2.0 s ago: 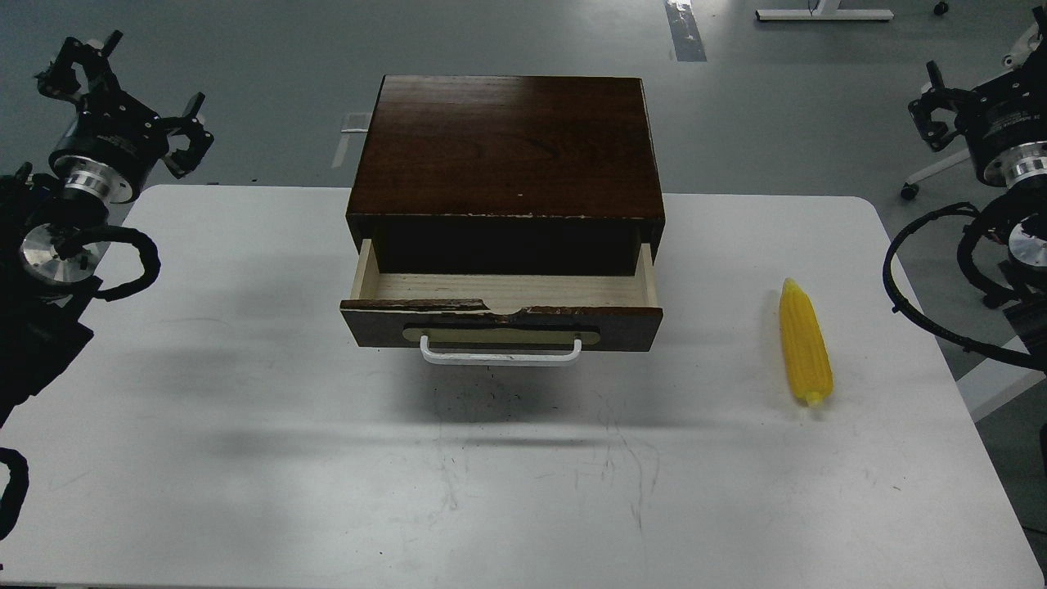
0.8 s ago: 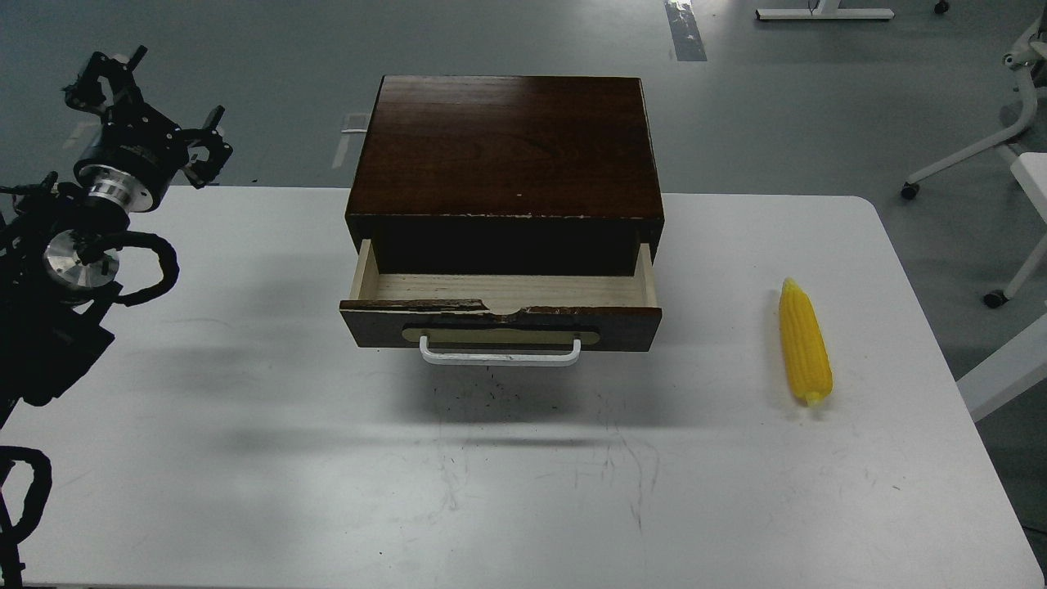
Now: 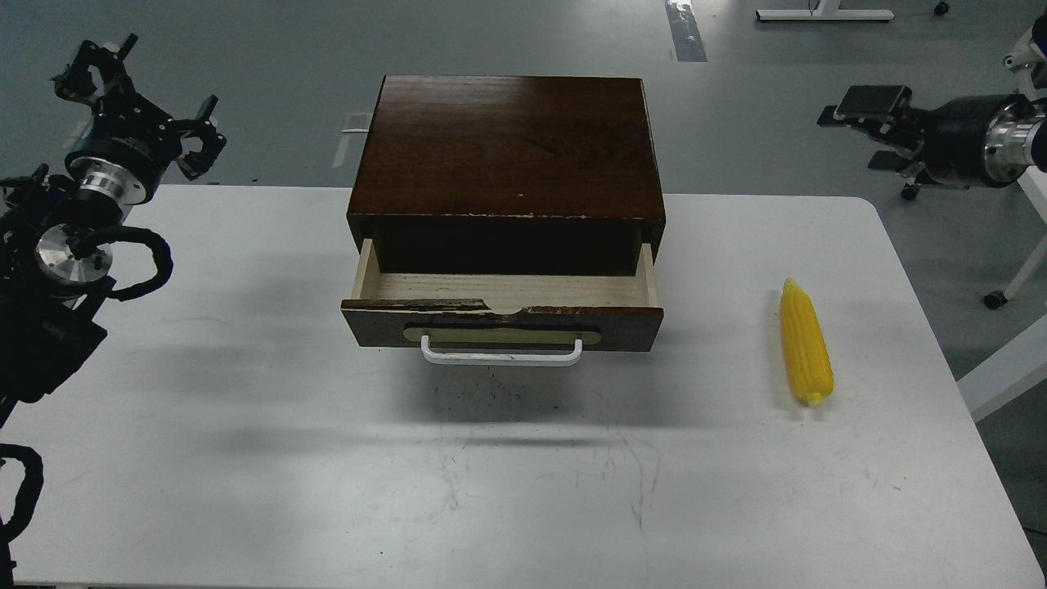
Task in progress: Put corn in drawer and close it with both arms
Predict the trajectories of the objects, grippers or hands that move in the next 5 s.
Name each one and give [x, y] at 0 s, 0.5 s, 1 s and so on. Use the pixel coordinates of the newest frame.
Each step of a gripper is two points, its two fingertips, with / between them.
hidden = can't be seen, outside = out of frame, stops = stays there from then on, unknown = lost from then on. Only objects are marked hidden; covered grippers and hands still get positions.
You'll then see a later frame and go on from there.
yellow corn cob: [805, 344] [805, 344] [805, 344] [805, 332] [777, 192] [622, 57] [504, 207] [517, 269] [512, 296] stops
robot's left gripper: [123, 38]/[201, 92] [104, 36]/[184, 90] [98, 37]/[178, 92] [88, 41]/[168, 96] [102, 50]/[172, 111] [90, 44]/[160, 107] [75, 37]/[150, 99] [62, 29]/[139, 93] outside/[137, 6] outside [520, 110]/[504, 120]
robot's right gripper: [822, 124]/[868, 165] [781, 279]/[838, 294] [783, 324]/[832, 338] [794, 335]/[794, 335] [826, 150]/[826, 150] [627, 62]/[627, 62] [521, 223]/[521, 223] [531, 296]/[541, 237] [475, 162]/[530, 112] outside outside

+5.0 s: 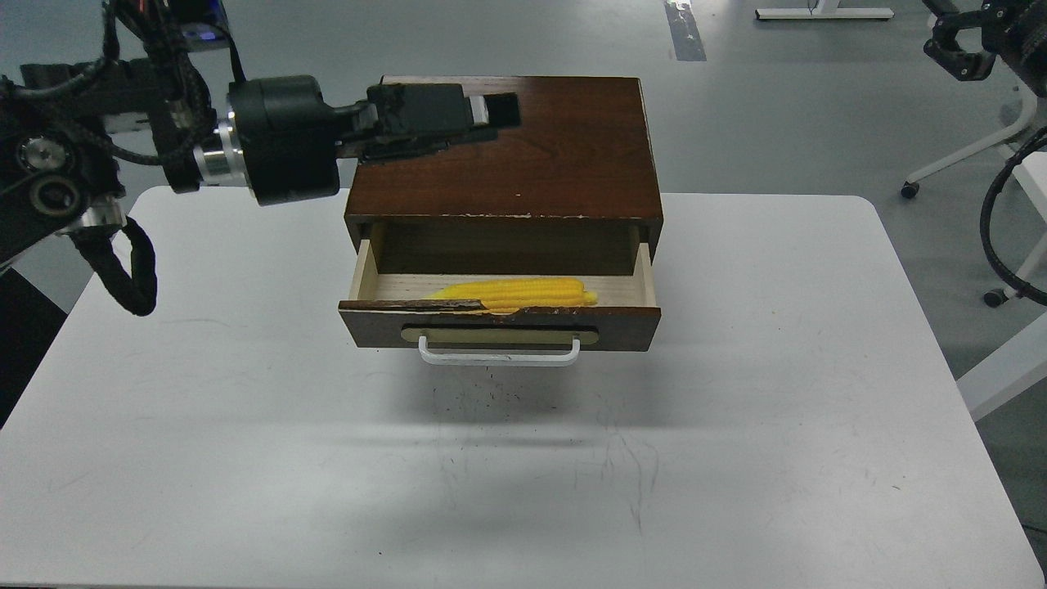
yellow corn cob: [512, 296] [512, 296] [512, 296] [512, 296] [512, 296] [512, 292] [511, 279] [510, 264] [509, 249] hidden hidden
wooden drawer with white handle: [502, 301] [502, 301] [502, 301] [502, 301] [502, 301] [502, 298] [502, 288] [502, 276] [504, 260] [504, 256] [504, 249]
robot's left gripper: [522, 117]/[505, 126] [536, 299]/[536, 299] [503, 372]/[503, 372] [485, 367]/[485, 367] [478, 377]/[478, 377] [477, 373]/[477, 373] [458, 356]/[458, 356] [458, 337]/[458, 337] [459, 310]/[459, 310] [458, 307]/[458, 307] [460, 294]/[460, 294]
robot's right gripper: outside outside/[958, 31] outside/[971, 25] outside/[972, 25] outside/[979, 27] outside/[1000, 40] outside/[1015, 40] outside/[999, 49] outside/[1000, 49] stops

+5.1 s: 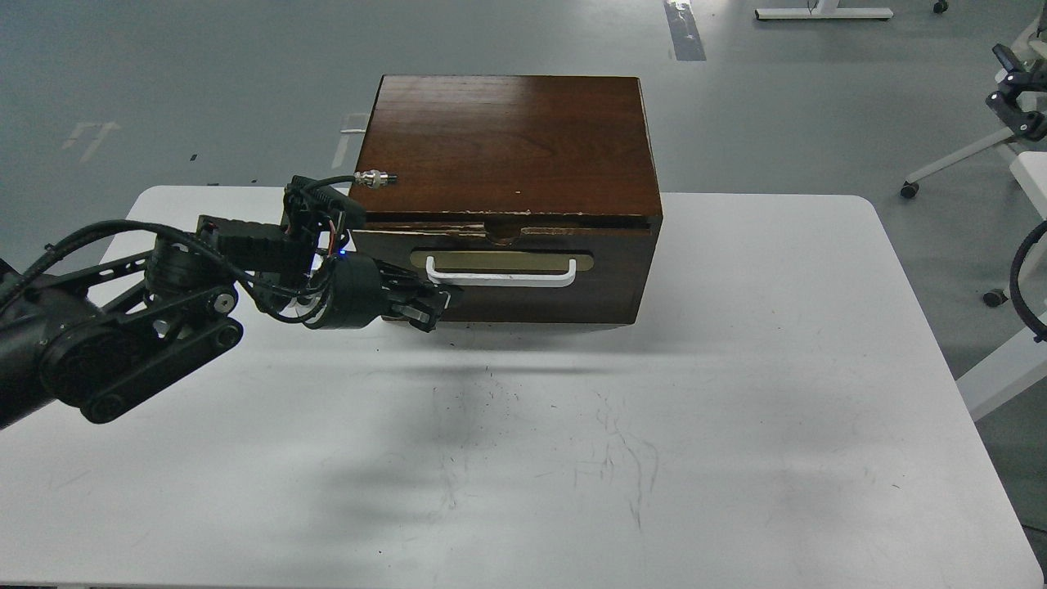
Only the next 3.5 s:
robot's left gripper: [459, 288]/[459, 288] [459, 283]/[459, 283] [458, 281]/[458, 281] [472, 285]/[472, 285] [482, 290]/[482, 290] [522, 194]/[504, 202] outside/[255, 12] [103, 41]/[185, 94]
robot's right gripper: outside/[1006, 43] outside/[1007, 42] outside/[1008, 43] outside/[1007, 43] outside/[1008, 43] outside/[1013, 38] outside/[1030, 15] outside/[985, 78]

